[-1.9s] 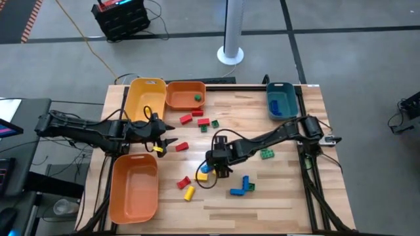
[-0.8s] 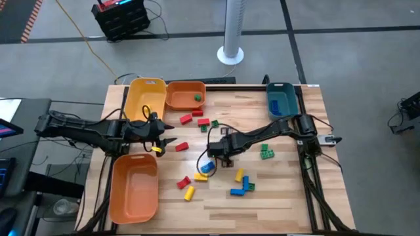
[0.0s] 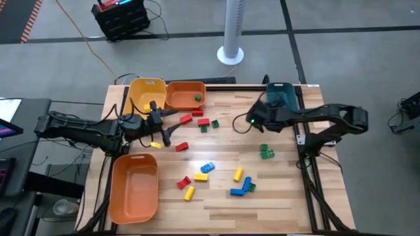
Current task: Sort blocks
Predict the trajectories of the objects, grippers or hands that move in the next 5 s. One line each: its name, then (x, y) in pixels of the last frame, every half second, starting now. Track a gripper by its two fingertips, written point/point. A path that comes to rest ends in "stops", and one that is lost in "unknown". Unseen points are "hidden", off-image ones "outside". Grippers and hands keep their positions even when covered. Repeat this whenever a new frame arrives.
robot's left gripper: (179, 111)/(183, 122) (183, 107)/(188, 118) (182, 109)/(187, 119) (184, 114)/(188, 124) (188, 132)/(189, 142) (194, 146)/(193, 156) (198, 164)/(196, 174) (199, 171)/(199, 181) (200, 171)/(199, 181) (199, 173)/(198, 179) (189, 152)/(190, 158)
robot's right gripper: (262, 106)/(265, 103) (275, 104)/(278, 101) (278, 106)/(284, 99) (253, 108)/(259, 100) (238, 142)/(241, 133) (241, 171)/(243, 161) (241, 162)/(244, 152) stops

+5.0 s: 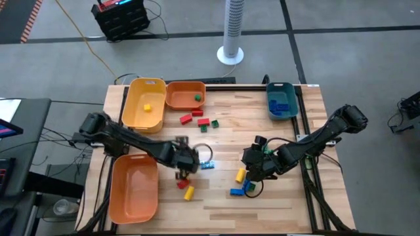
robot's left gripper: (189, 152)/(190, 158) (153, 109)/(156, 114) (152, 97)/(155, 101) (149, 102)/(153, 106) (150, 93)/(155, 99) (175, 109)/(177, 116) (182, 117)/(184, 124) (183, 117)/(185, 123) (182, 119)/(184, 125) (184, 120)/(187, 127) (186, 120)/(190, 126)

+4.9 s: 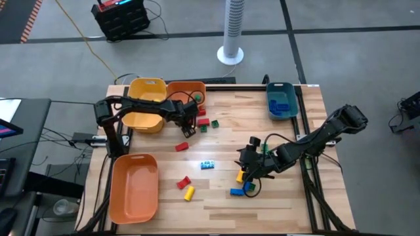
red block: hidden hidden hidden (191, 124) (196, 138) (173, 165) (154, 182) hidden hidden (144, 170) (144, 170)
robot's left gripper: (185, 121)/(189, 127) (186, 117)/(190, 123) (188, 121)/(190, 125) (185, 116)/(187, 121) (196, 135)/(195, 141) (174, 171)/(172, 176) (135, 175)/(136, 181) (134, 165)/(136, 174) (155, 165)/(156, 174) (181, 145)/(183, 154) (183, 137)/(184, 145)
robot's right gripper: (235, 162)/(237, 151) (235, 162)/(237, 151) (235, 162)/(237, 151) (235, 161)/(237, 151) (230, 152)/(232, 142) (228, 152)/(230, 141) (228, 151)/(229, 141) (227, 150)/(228, 139) stops

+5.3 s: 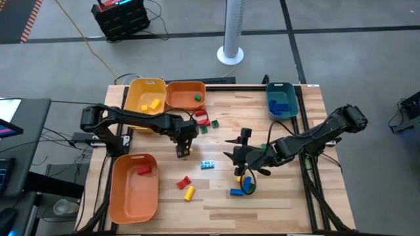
red block: hidden hidden hidden hidden hidden hidden (169, 167) hidden hidden (138, 181) (138, 181)
robot's left gripper: (186, 138)/(187, 146) (184, 140)/(186, 148) (185, 141)/(187, 149) (184, 143)/(185, 151) (187, 144)/(188, 149) (189, 142)/(190, 147) (163, 172)/(162, 177) (135, 171)/(137, 177) (137, 173)/(139, 182) (170, 174)/(171, 183) (183, 174)/(183, 183)

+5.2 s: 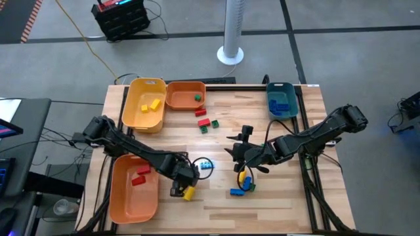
red arch block: hidden hidden hidden hidden hidden hidden (155, 180) (131, 176) stops
robot's left gripper: (186, 172)/(185, 182) (191, 173)/(186, 181) (191, 174)/(185, 182) (189, 177)/(186, 180) (185, 169)/(184, 170) (181, 156)/(180, 158) (153, 174)/(153, 175) (130, 165)/(131, 171) (158, 167)/(158, 174) (192, 136)/(193, 142) (191, 168)/(191, 174)
robot's right gripper: (225, 149)/(227, 138) (225, 149)/(227, 138) (224, 149)/(227, 138) (224, 149)/(227, 138) (225, 149)/(227, 138) (224, 145)/(227, 135) (224, 145)/(228, 134) (224, 144)/(227, 134) (225, 144)/(228, 133) (226, 138)/(229, 128) (230, 138)/(233, 128)

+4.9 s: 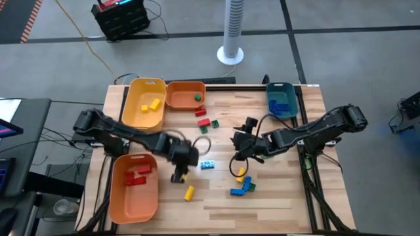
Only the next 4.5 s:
yellow cylinder block: (190, 193) (190, 193) (190, 193) hidden (190, 180) (200, 175) (204, 171) hidden hidden hidden
robot's left gripper: (191, 164)/(190, 170) (193, 175)/(194, 181) (191, 187)/(193, 194) (192, 200)/(193, 207) (185, 188)/(186, 194) (191, 176)/(190, 183) (203, 170)/(202, 179) (203, 169)/(203, 179) stops

